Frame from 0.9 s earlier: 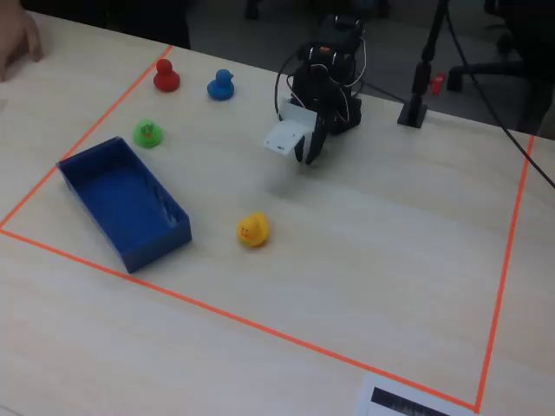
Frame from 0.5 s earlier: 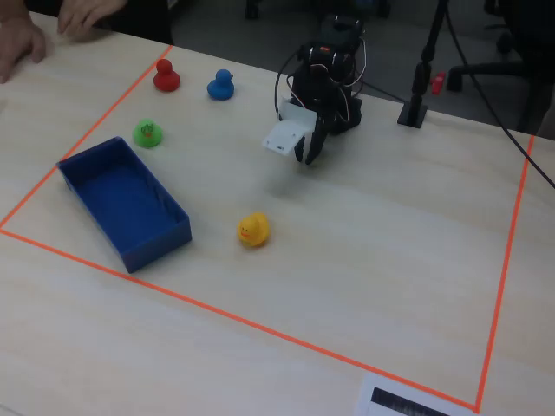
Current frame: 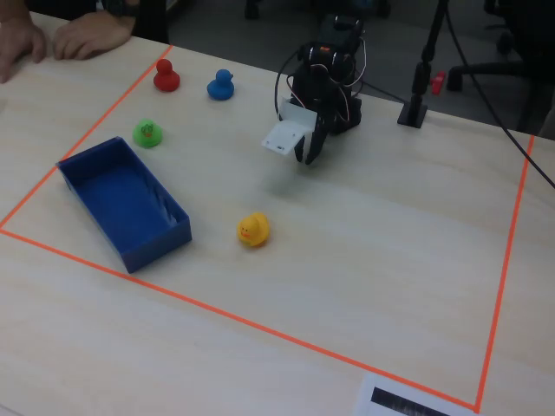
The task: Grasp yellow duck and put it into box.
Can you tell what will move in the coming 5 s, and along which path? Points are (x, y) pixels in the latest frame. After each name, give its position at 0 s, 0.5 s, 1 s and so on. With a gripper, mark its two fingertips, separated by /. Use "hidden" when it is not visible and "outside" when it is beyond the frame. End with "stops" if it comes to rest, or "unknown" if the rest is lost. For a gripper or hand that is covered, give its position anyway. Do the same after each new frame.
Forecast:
yellow rubber duck: (253, 230) (253, 230) (253, 230) (253, 230) (253, 230) (253, 230) (253, 230) (253, 230) (248, 228) (234, 221) (190, 182)
gripper: (302, 163)/(304, 164) (302, 163)/(304, 164) (302, 163)/(304, 164) (302, 163)/(304, 164) (302, 163)/(304, 164) (301, 163)/(301, 163) (276, 163)/(279, 164) (256, 213)/(268, 217) (233, 230)/(249, 242) (221, 231)/(223, 233) (182, 185)/(183, 186)

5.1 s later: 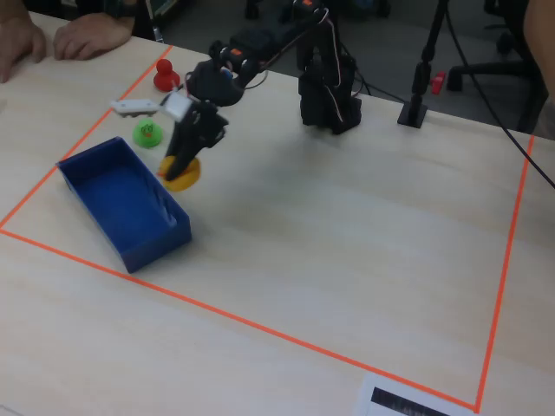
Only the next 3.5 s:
yellow rubber duck: (179, 172) (127, 198) (137, 207) (141, 215) stops
gripper: (164, 179)/(165, 180) (111, 202)/(111, 204) (118, 210)/(119, 220) (100, 175)/(100, 176) (259, 144)/(259, 144) (302, 159)/(302, 159) (305, 164)/(305, 164) (305, 164)/(305, 164)

